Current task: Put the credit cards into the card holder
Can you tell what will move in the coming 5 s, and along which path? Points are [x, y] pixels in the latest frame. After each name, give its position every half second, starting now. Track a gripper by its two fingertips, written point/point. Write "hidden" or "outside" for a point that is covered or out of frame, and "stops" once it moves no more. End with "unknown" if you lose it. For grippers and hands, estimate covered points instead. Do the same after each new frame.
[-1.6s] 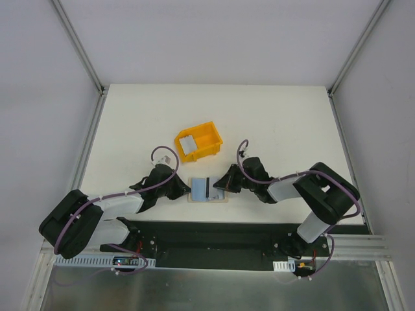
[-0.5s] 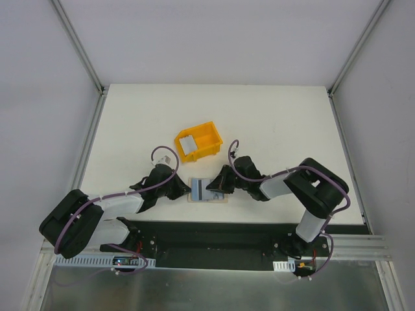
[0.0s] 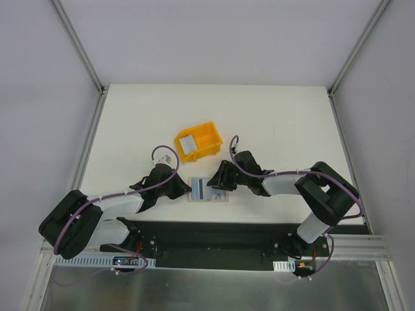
robot's left gripper: [191, 189]/[192, 188] [192, 188]/[192, 188] [192, 188]/[192, 188] [192, 188]/[192, 188] [192, 186]/[192, 186] [193, 180]/[194, 180] [205, 178]/[206, 178] [202, 179]/[202, 179] [193, 187]/[193, 187] stops
robot's right gripper: [208, 184]/[212, 186] [203, 185]/[206, 186] [202, 185]/[206, 186] [203, 188]/[208, 189] [205, 184]/[211, 184] [225, 189]/[227, 189] [227, 190]/[228, 190] [229, 187]/[232, 188] [218, 185]/[223, 186] [218, 187]/[223, 188] [212, 185]/[219, 186]

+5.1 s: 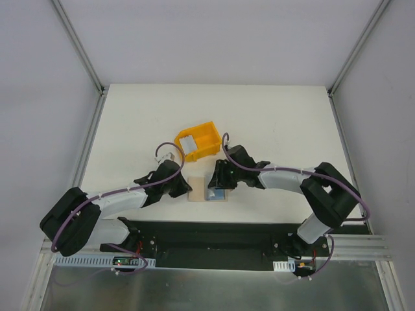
robot's right gripper: [209, 186]/[215, 187] [198, 187]/[204, 188] [207, 178]/[214, 178] [214, 187]/[222, 187] [215, 188]/[224, 188] [216, 186]/[224, 186] [217, 189]/[225, 189] [215, 188]/[220, 187] [198, 188]/[205, 187] [198, 179]/[206, 178] [216, 185]/[225, 185]

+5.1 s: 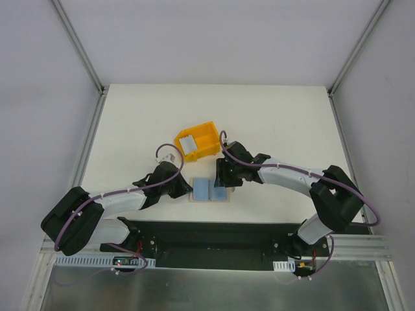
beige card holder with blue sleeves: [210, 190] [210, 190] [208, 189] [209, 190] [209, 190] [211, 190] [210, 190] [203, 186] stops
robot's left gripper: [192, 189]/[193, 189] [192, 189]/[193, 189] [192, 188]/[192, 188] [192, 188]/[192, 188] [192, 189]/[193, 188] [194, 189]/[194, 188] [192, 189]/[192, 189] [185, 186]/[186, 186] stops
robot's right gripper: [216, 185]/[225, 185] [215, 188]/[224, 188] [211, 190]/[220, 189] [211, 189]/[216, 188] [200, 189]/[207, 188] [187, 184]/[194, 182] [194, 142]/[203, 141] [189, 139]/[199, 138] [186, 144]/[197, 143] [188, 144]/[195, 144] [189, 141]/[193, 141]

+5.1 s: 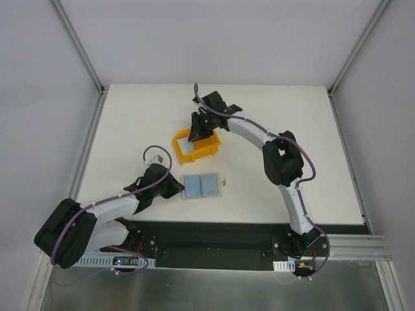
grey credit card with black stripe: [191, 142] [195, 141] [196, 141] [197, 141] [203, 130] [209, 165] [204, 183] stops
robot's right gripper: [190, 140]/[192, 140] [196, 137]/[196, 137] [197, 139]/[198, 139] [199, 144]/[199, 144] [201, 128]/[201, 128] [208, 166]/[208, 166] [203, 182]/[203, 182] stops

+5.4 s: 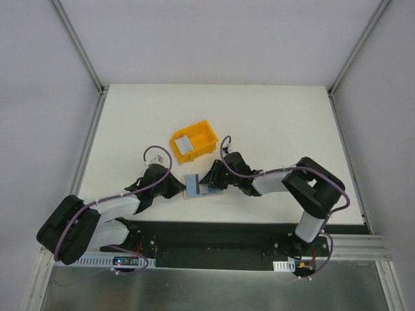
grey credit card with black stripe: [202, 184] [200, 185] [195, 185] [194, 187] [194, 186] [195, 185] hidden hidden hidden hidden hidden
robot's left gripper: [186, 187]/[186, 186] [186, 187]/[186, 187] [186, 187]/[186, 187] [185, 188]/[186, 188] [185, 188]/[185, 187] [189, 182]/[190, 182] [204, 181]/[204, 181] [186, 187]/[187, 187] stops
robot's right gripper: [201, 182]/[204, 183] [200, 183]/[205, 184] [197, 185]/[200, 185] [204, 181]/[211, 181] [209, 182]/[216, 181] [211, 184]/[212, 184] [220, 179]/[223, 179] [211, 179]/[216, 179] [209, 184]/[215, 185] [199, 184]/[204, 185] [189, 181]/[195, 181]

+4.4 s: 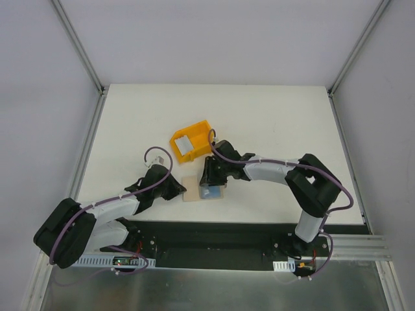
robot's right gripper: [201, 184]/[206, 184] [187, 184]/[192, 184] [208, 180]/[215, 180] [206, 185]/[212, 185] [190, 185]/[196, 186] [200, 173]/[207, 173] [210, 185]/[217, 185] [193, 185]/[199, 186] [194, 175]/[201, 175] [212, 185]/[219, 185] [198, 186]/[205, 186]

